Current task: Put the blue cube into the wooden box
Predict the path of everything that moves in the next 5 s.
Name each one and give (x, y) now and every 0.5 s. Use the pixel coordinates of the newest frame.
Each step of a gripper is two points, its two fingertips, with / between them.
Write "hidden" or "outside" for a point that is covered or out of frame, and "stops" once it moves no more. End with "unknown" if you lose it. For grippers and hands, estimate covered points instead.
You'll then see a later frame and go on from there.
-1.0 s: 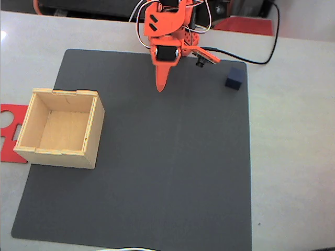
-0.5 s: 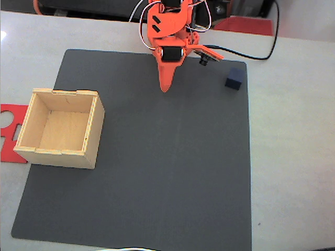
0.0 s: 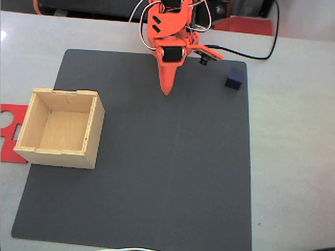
dark blue cube: (234, 78) (234, 78) (234, 78) (234, 78) (208, 86) (181, 93) (145, 97) (70, 92) (46, 101) (56, 124) (52, 138)
gripper: (165, 93)/(165, 94) (202, 95)/(213, 103) (219, 78)/(234, 86) (223, 69)/(243, 77) (222, 76)/(239, 83) (225, 85)/(232, 89) (133, 100)/(137, 105) (46, 87)/(41, 92) (50, 107)/(45, 113) (57, 116)/(52, 124) (60, 119)/(55, 128)

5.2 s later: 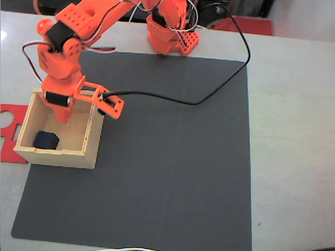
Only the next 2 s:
gripper: (65, 120)/(64, 123) (127, 64)/(127, 64) (153, 1)/(153, 0) (151, 71)/(151, 71) (163, 89)/(163, 89)

